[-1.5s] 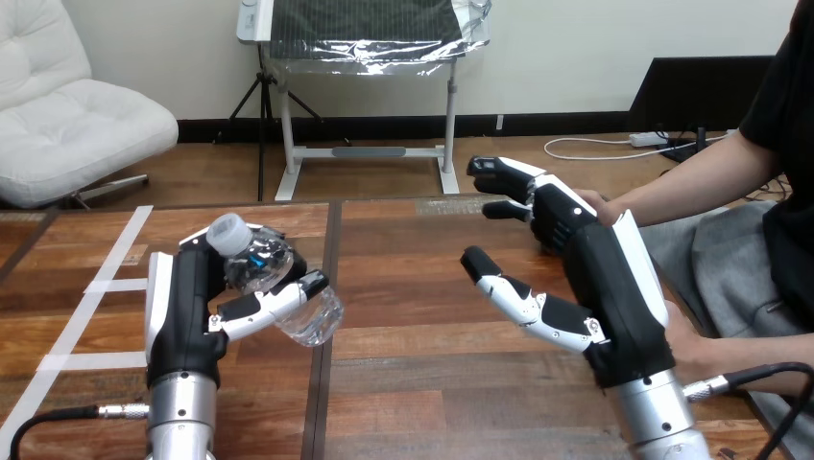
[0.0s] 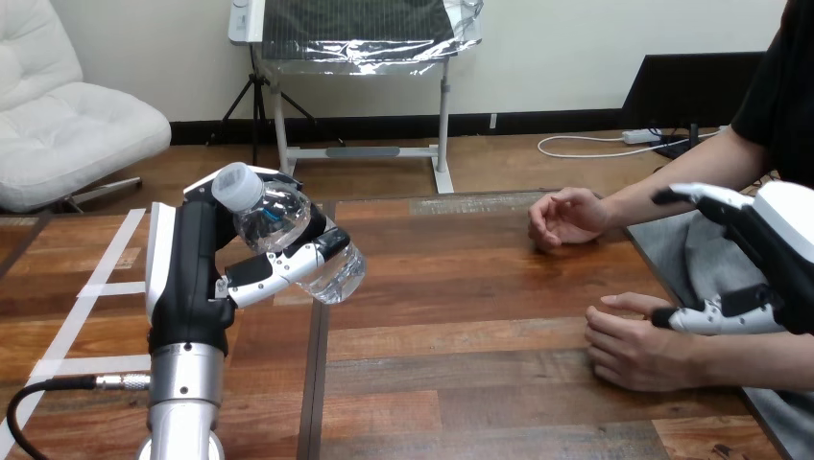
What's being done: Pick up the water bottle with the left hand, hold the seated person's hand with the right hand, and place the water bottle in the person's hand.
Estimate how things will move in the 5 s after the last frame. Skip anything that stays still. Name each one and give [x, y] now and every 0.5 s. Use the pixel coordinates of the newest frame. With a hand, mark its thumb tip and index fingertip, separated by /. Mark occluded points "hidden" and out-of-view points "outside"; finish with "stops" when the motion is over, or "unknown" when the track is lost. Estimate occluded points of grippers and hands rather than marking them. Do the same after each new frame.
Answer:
right robot hand: [654, 318]/[654, 198] [671, 347]/[671, 237] [688, 375]/[689, 275] [698, 392]/[698, 298] [711, 401]/[702, 309] [733, 423]/[710, 331] [750, 430]/[712, 339] [754, 429]/[709, 339] [752, 426]/[708, 338] stops

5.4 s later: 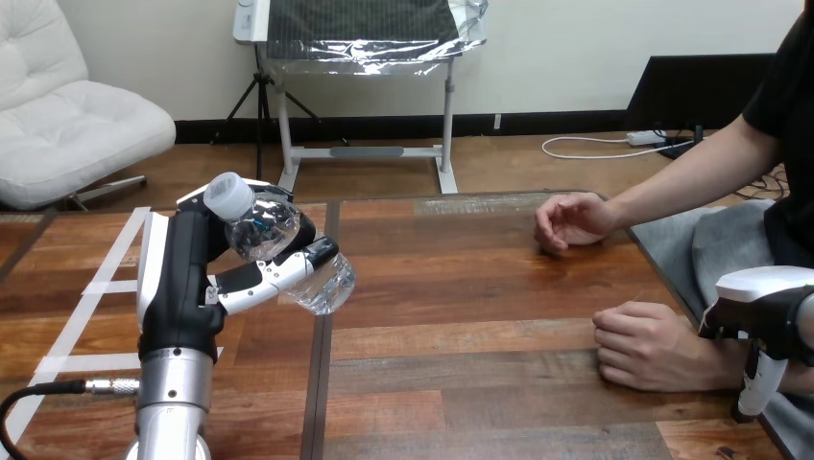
right robot hand: [739, 418]/[702, 334] [739, 412]/[703, 334] [735, 409]/[703, 335] [731, 407]/[702, 335] [720, 403]/[698, 334] [719, 404]/[694, 333] [718, 404]/[691, 329] [716, 401]/[690, 326] [714, 398]/[689, 325] [712, 394]/[688, 323] [707, 381]/[686, 313]

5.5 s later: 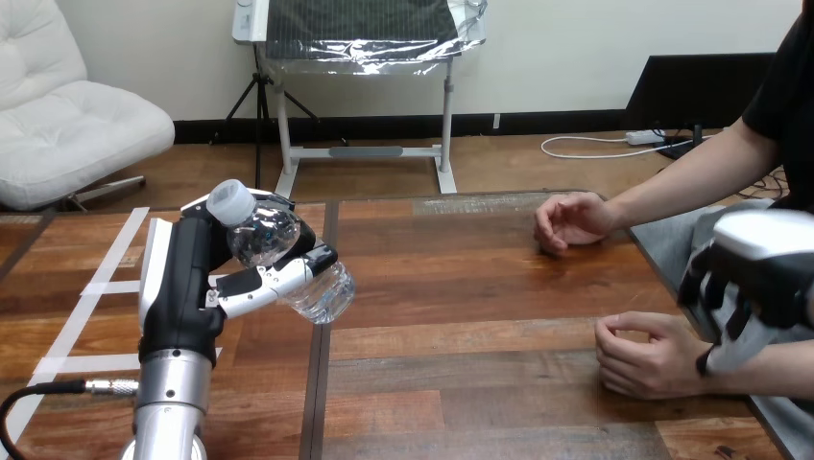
right robot hand: [701, 369]/[683, 302] [710, 356]/[691, 287] [719, 344]/[700, 272] [720, 346]/[700, 269] [682, 349]/[656, 267] [646, 349]/[618, 266] [650, 352]/[622, 267] [653, 354]/[626, 269] [661, 363]/[633, 278] [666, 372]/[638, 286] [671, 381]/[642, 294]

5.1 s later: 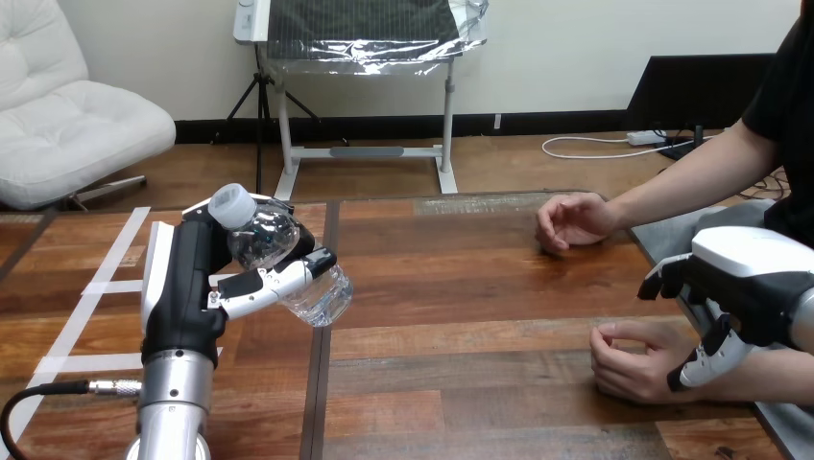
right robot hand: [672, 382]/[642, 296] [686, 394]/[658, 313] [701, 407]/[670, 326] [711, 422]/[684, 339] [720, 428]/[694, 342] [725, 426]/[701, 339] [723, 422]/[701, 333] [721, 418]/[702, 327] [713, 410]/[698, 320] [702, 398]/[691, 315] [697, 387]/[689, 309]
human hand on the right: [602, 328]/[594, 332] [602, 328]/[594, 332] [601, 328]/[593, 332] [598, 328]/[590, 332] [594, 327]/[586, 330] [590, 323]/[582, 327] [591, 315]/[583, 319] [591, 308]/[584, 312] [591, 301]/[584, 304] [584, 299]/[577, 303] [582, 294]/[574, 299]

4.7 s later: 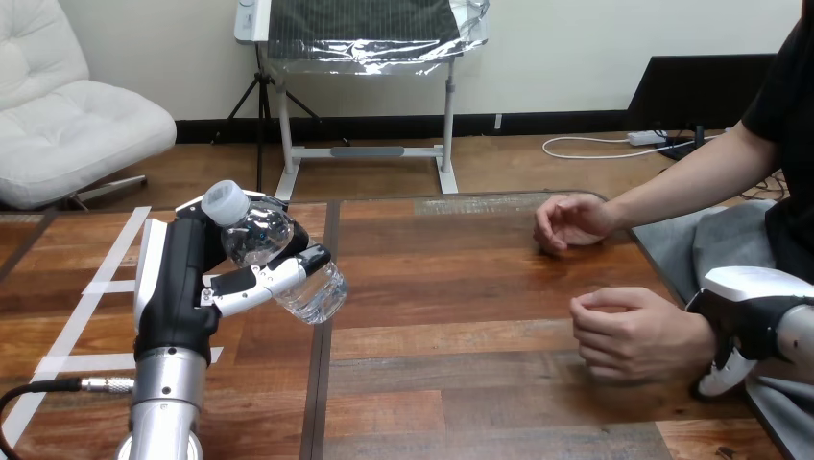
clear plastic water bottle: [277, 254] [277, 254] [277, 254] [280, 254] [294, 253] [308, 252] [344, 234] [385, 217] [418, 210] [436, 205] [449, 200]
left robot hand: [328, 254]/[286, 206] [328, 254]/[286, 206] [328, 254]/[286, 206] [331, 254]/[289, 206] [344, 254]/[304, 205] [357, 254]/[318, 205] [395, 237]/[354, 186] [437, 223]/[393, 167] [470, 216]/[427, 158] [492, 214]/[451, 155] [510, 212]/[472, 154]
right robot hand: [698, 391]/[688, 313] [696, 384]/[690, 306] [693, 376]/[693, 299] [690, 367]/[694, 290] [685, 350]/[694, 271] [680, 334]/[693, 252] [667, 316]/[681, 234] [649, 303]/[665, 216] [632, 294]/[645, 201] [616, 289]/[626, 192] [601, 285]/[610, 186]
human hand on the right: [580, 299]/[572, 304] [583, 290]/[575, 296] [585, 282]/[578, 287] [587, 272]/[580, 277] [586, 251]/[577, 257] [584, 231]/[575, 236] [562, 221]/[548, 234] [541, 216]/[516, 251] [516, 205]/[491, 270] [498, 196]/[467, 278] [487, 189]/[443, 279]

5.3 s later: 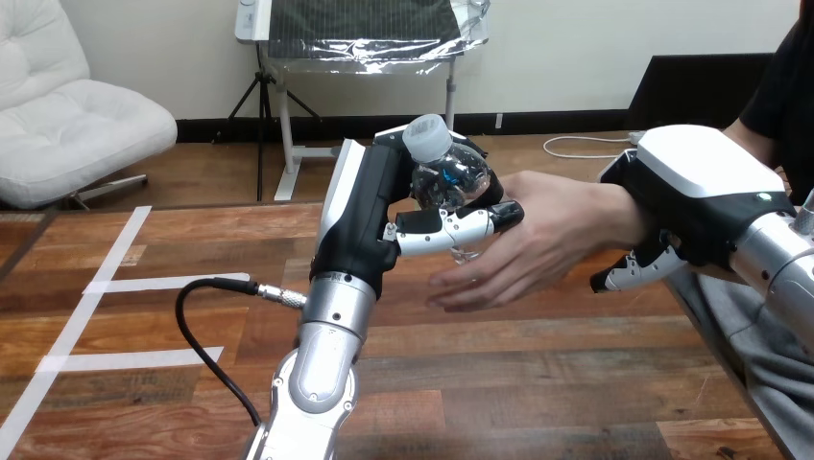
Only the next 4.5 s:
clear plastic water bottle: [457, 197] [460, 197] [471, 198] [478, 200] [489, 205] [500, 211] [522, 222] [550, 236] [575, 249] [584, 263]
left robot hand: [521, 211]/[485, 152] [525, 211]/[488, 152] [535, 213]/[500, 155] [546, 215]/[510, 156] [555, 225]/[522, 161] [564, 236]/[534, 165] [577, 235]/[531, 147] [592, 227]/[518, 113] [597, 221]/[511, 104] [596, 220]/[510, 104]
right robot hand: [593, 283]/[600, 182] [591, 283]/[598, 180] [595, 285]/[600, 184] [599, 287]/[603, 187] [602, 293]/[594, 191] [604, 299]/[585, 195] [606, 307]/[579, 192] [607, 316]/[574, 185] [605, 318]/[570, 183] [605, 318]/[566, 186]
human hand on the right: [481, 186]/[429, 280] [483, 188]/[445, 254] [492, 191]/[455, 254] [501, 192]/[466, 257] [510, 198]/[473, 261] [518, 205]/[481, 266] [528, 218]/[496, 271] [538, 235]/[515, 275] [554, 249]/[536, 279] [560, 263]/[544, 288]

